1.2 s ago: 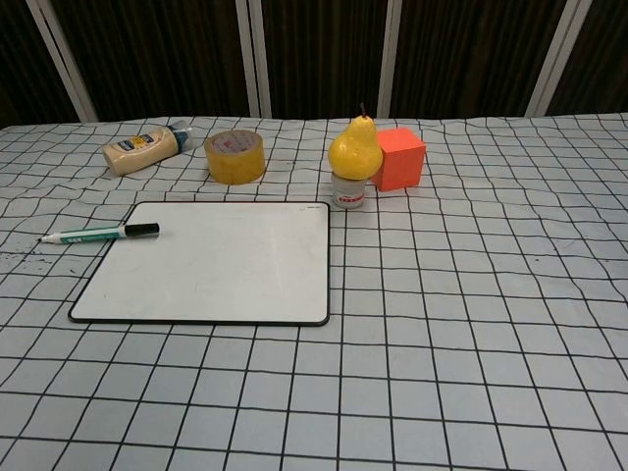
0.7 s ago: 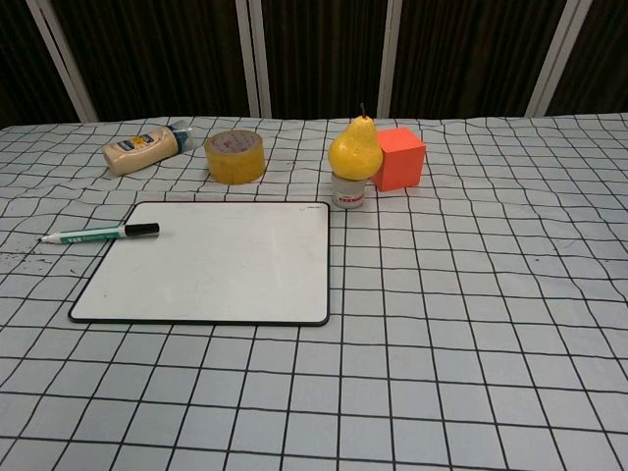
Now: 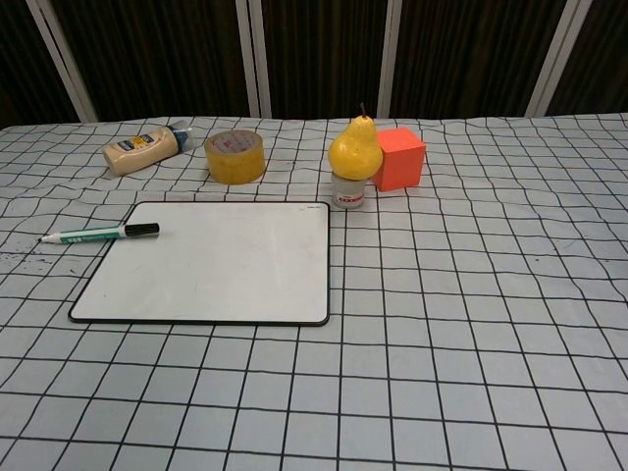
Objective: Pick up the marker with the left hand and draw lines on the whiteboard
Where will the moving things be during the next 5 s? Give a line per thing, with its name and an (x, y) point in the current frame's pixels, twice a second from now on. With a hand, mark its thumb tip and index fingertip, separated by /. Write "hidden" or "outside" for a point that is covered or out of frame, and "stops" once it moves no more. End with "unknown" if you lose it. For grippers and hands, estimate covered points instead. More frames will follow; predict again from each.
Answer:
green and white marker with black cap: (100, 234) (100, 234) (100, 234) (100, 234) (101, 234) (119, 225) (169, 198) (246, 183) (264, 196) (264, 204) (243, 200)
left robot hand: outside outside (65, 203)/(69, 186) (99, 225)/(104, 209) (111, 237)/(116, 221) (132, 234)/(137, 217) (179, 204)/(182, 186) (252, 187)/(253, 169) (271, 201)/(272, 183) (271, 209)/(271, 189) (249, 204)/(250, 186)

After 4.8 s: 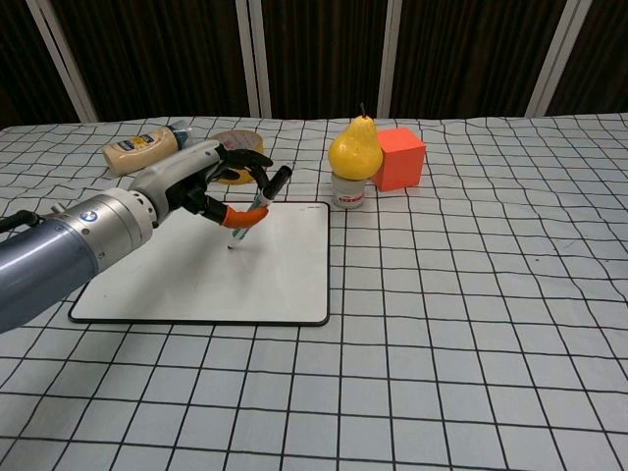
green and white marker with black cap: (259, 207) (210, 186) (211, 157) (266, 186) (286, 200) (268, 206) (233, 191) (191, 135) (157, 126) (112, 173) (108, 217)
left robot hand: (266, 211)/(266, 192) (216, 190)/(217, 174) (218, 159)/(217, 140) (273, 189)/(273, 170) (294, 204)/(294, 185) (277, 210)/(277, 192) (242, 196)/(241, 176) (200, 140)/(197, 118) (163, 135)/(165, 113) (119, 184)/(125, 166) (89, 220)/(104, 183)

